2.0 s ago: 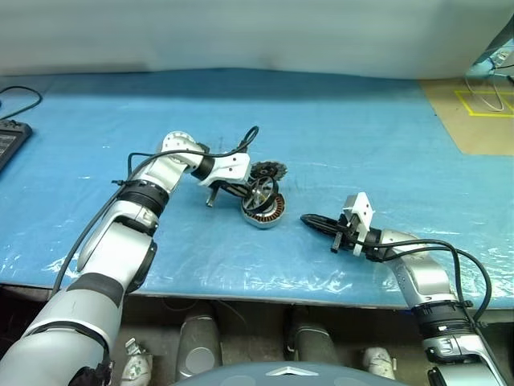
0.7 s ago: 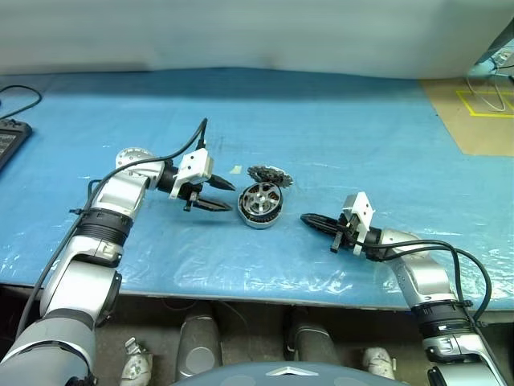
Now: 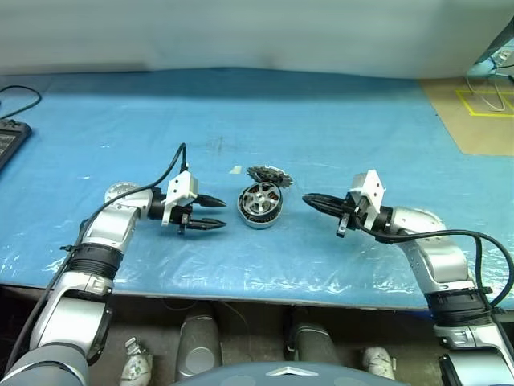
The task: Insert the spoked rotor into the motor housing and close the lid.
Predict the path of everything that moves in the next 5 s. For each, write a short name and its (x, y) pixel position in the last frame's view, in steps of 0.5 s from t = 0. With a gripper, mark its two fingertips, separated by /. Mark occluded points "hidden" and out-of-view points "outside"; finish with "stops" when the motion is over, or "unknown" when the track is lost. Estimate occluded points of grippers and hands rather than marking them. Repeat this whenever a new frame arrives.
left gripper: (226, 205)/(226, 224) (227, 207)/(230, 226) (227, 210)/(230, 228) (227, 212)/(230, 230) (227, 212)/(230, 230) stops
right gripper: (302, 198)/(304, 195) (280, 200)/(282, 197) (267, 200)/(269, 194) (254, 200)/(256, 192) (251, 199)/(253, 191) (251, 197)/(254, 190) (252, 196)/(254, 189) (255, 202)/(255, 187) (254, 201)/(255, 191) (252, 199)/(254, 191) (250, 197)/(252, 189)

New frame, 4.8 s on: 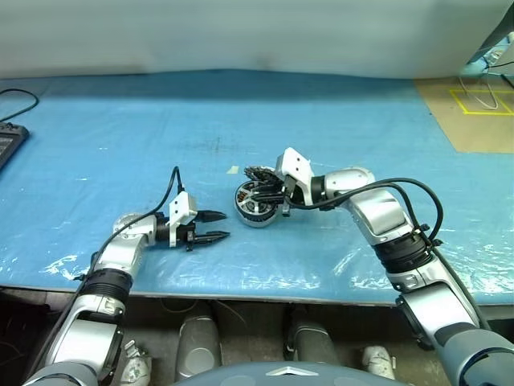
right gripper: (250, 197)/(251, 190) (250, 197)/(252, 188) (251, 197)/(253, 185) (251, 198)/(253, 186) (249, 201)/(251, 193) (247, 204)/(249, 200) (249, 206)/(251, 202) (251, 207)/(253, 203) (248, 204)/(250, 200) (241, 198)/(243, 196) (240, 204)/(241, 201)

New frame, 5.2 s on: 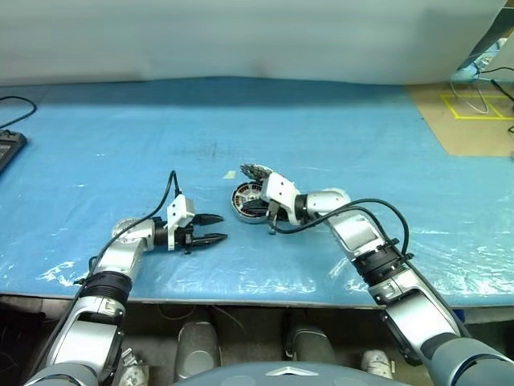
round silver lid: (262, 175) (263, 174) (257, 174) (253, 187) (248, 199) stops
right gripper: (241, 209)/(243, 206) (263, 199)/(265, 196) (297, 146)/(300, 145) (270, 175)/(272, 173) (243, 204)/(244, 202) (242, 204)/(246, 196) (240, 204)/(248, 189) (239, 204)/(251, 182) (239, 206)/(248, 183) stops

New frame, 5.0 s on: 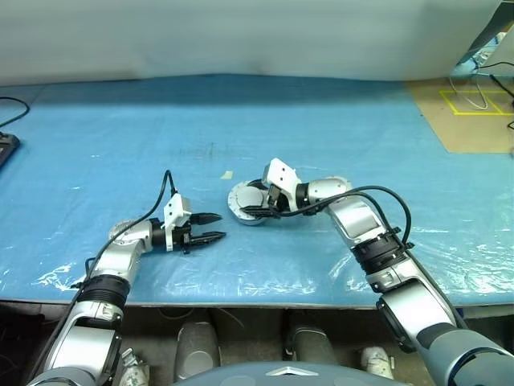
round motor housing: (250, 204) (250, 204) (250, 204) (250, 204) (250, 204) (251, 205) (252, 205) (255, 206) (255, 206) (253, 206) (261, 194)
round silver lid: (249, 200) (249, 200) (250, 200) (250, 199) (250, 199) (251, 201) (252, 201) (254, 201) (254, 201) (252, 202) (260, 190)
left gripper: (222, 217)/(226, 233) (222, 216)/(228, 231) (222, 214)/(228, 229) (223, 208)/(228, 217) (231, 199)/(234, 202) (235, 202)/(237, 205) (235, 203)/(237, 206) (238, 204)/(239, 207) (238, 204)/(239, 207) (237, 206)/(239, 208) (233, 187)/(234, 190)
right gripper: (239, 209)/(247, 185) (240, 209)/(247, 185) (240, 209)/(247, 184) (240, 209)/(247, 184) (240, 209)/(247, 184) (240, 212)/(248, 184) (247, 208)/(258, 183) (266, 189)/(282, 182) (263, 202)/(271, 204) (267, 200)/(272, 205) (276, 188)/(280, 193)

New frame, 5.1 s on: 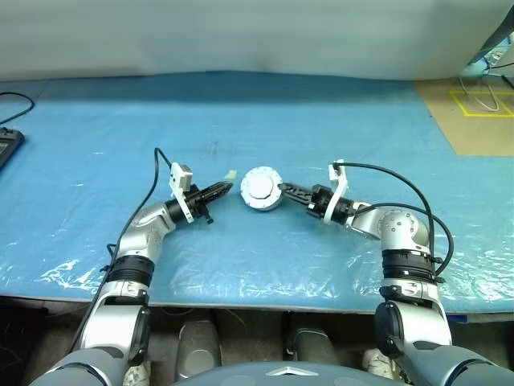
round motor housing: (263, 191) (267, 154) (254, 150) (244, 160) (235, 170) (224, 171) (204, 166) (181, 158) (165, 154) stops
round silver lid: (262, 187) (267, 150) (253, 145) (243, 156) (234, 166) (223, 168) (204, 162) (181, 154) (165, 149) stops
left gripper: (232, 183)/(233, 186) (236, 170)/(236, 175) (235, 169)/(234, 175) (236, 168)/(234, 175) (235, 167)/(233, 176) (227, 163)/(225, 173) (208, 155)/(207, 166) (183, 145)/(184, 157) (162, 136)/(165, 150) (172, 136)/(180, 151) (227, 162)/(241, 180)
right gripper: (278, 186)/(282, 191) (284, 153)/(288, 160) (273, 147)/(276, 155) (263, 156)/(267, 164) (254, 165)/(259, 173) (257, 164)/(261, 170) (272, 152)/(275, 158) (277, 150)/(280, 155) (275, 153)/(278, 157) (281, 161)/(290, 159) (294, 178)/(313, 165)

